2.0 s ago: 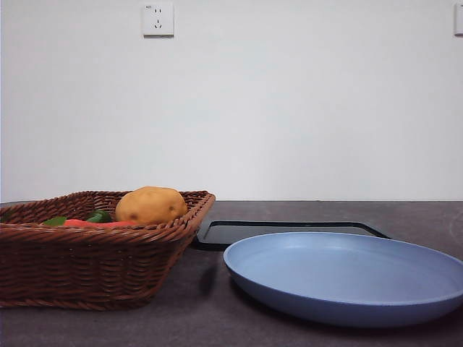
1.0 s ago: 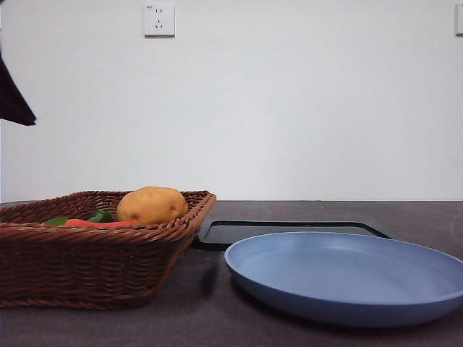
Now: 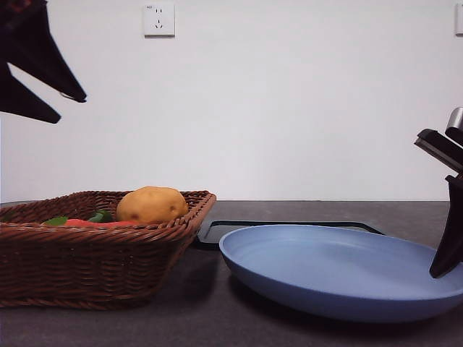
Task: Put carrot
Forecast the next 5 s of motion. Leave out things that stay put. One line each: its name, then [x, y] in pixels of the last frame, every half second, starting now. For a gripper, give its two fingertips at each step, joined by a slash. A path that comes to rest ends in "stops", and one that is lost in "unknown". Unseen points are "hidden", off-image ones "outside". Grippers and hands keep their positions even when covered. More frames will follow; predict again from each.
toy carrot with green leaves: [90, 231] [90, 231] [91, 231] [111, 199] [246, 59] [323, 171] [341, 208] [330, 175] [306, 215] [313, 217] [313, 217]
blue plate: [345, 273] [346, 228] [346, 218] [346, 218] [346, 218] [347, 222] [348, 223] [334, 187] [304, 223] [311, 226] [311, 226]
left gripper: [85, 98]/[59, 119] [116, 187]/[85, 188] [116, 233]/[93, 226] [131, 209]/[113, 202] [281, 57]/[264, 75] [357, 181]/[332, 185] [373, 193]/[338, 196] [302, 56]/[270, 75] [279, 0]/[250, 10] [278, 0]/[248, 9] outside
right gripper: [433, 275]/[446, 287] [431, 233]/[444, 244] [430, 223]/[443, 235] [430, 223]/[443, 235] [430, 223]/[443, 235] [434, 227]/[446, 239] [437, 231]/[448, 242] [410, 185]/[419, 191] [365, 219]/[370, 225] [364, 218]/[386, 228] [394, 111]/[400, 114]

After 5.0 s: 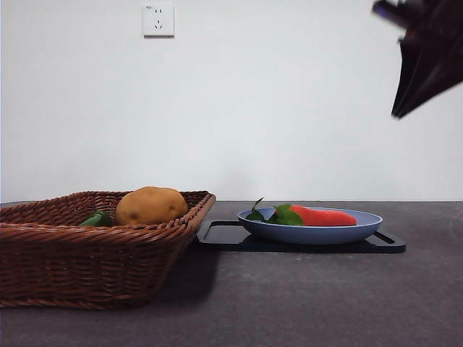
left gripper: outside [112, 0]/[86, 36] [30, 73]/[0, 94] outside outside outside outside outside outside outside outside
right gripper: [393, 114]/[399, 118] [431, 22]/[435, 24] outside outside outside outside outside outside outside outside outside

